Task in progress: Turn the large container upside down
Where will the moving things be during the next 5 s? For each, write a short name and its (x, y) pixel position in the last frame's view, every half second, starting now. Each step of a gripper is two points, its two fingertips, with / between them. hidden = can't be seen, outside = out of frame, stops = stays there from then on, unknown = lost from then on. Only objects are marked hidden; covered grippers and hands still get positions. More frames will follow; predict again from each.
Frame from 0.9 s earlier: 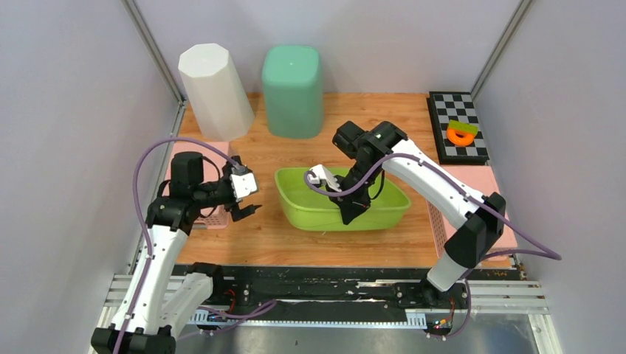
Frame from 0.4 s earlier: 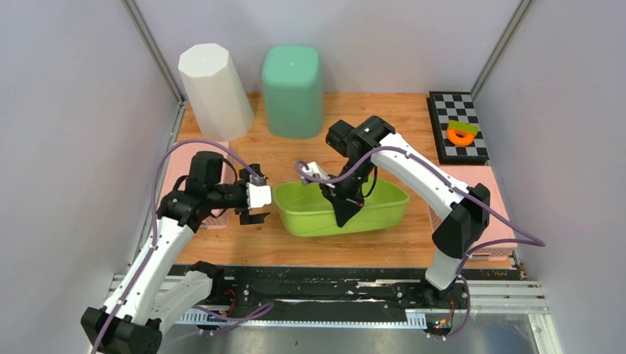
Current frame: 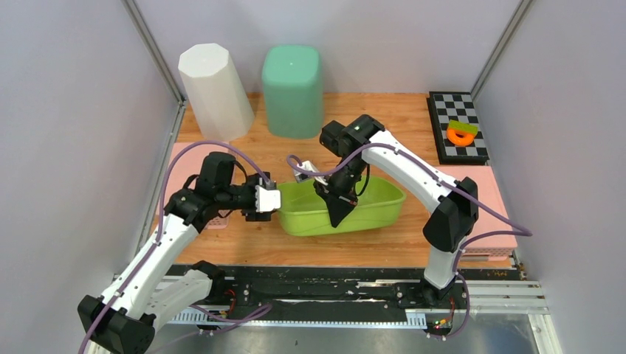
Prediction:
lime green plastic tub: (340, 206) (341, 206) (343, 207) (344, 202) (345, 198) (343, 198) (342, 198) (344, 196) (338, 191) (337, 196) (346, 207)
robot's left gripper: (276, 186)/(277, 210) (277, 201)/(277, 209) (278, 205)/(278, 209) (281, 208)/(281, 211) (282, 212)/(282, 214) (281, 221)/(281, 221) (284, 205)/(278, 237) (302, 217)/(291, 244) (301, 236)/(300, 238) (302, 238)/(301, 240) (300, 230)/(299, 231)
robot's right gripper: (332, 226)/(332, 225) (332, 226)/(332, 225) (333, 227)/(332, 225) (339, 222)/(336, 212) (347, 206)/(344, 190) (345, 194)/(344, 186) (363, 211)/(360, 195) (387, 193)/(392, 175) (393, 191)/(400, 171) (401, 188)/(407, 166) (421, 185)/(423, 161)

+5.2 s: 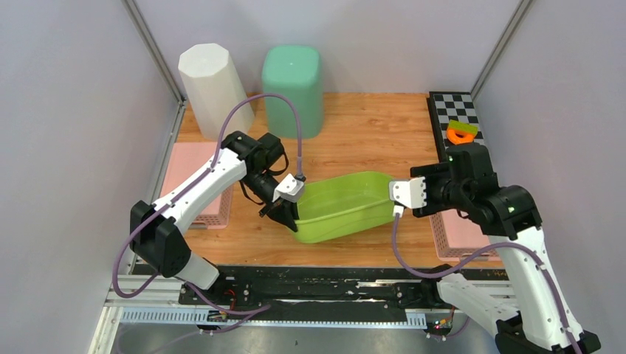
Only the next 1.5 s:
robot's right gripper: (427, 191)/(425, 169) (414, 198)/(410, 181) (406, 189)/(405, 183) (407, 189)/(405, 184)

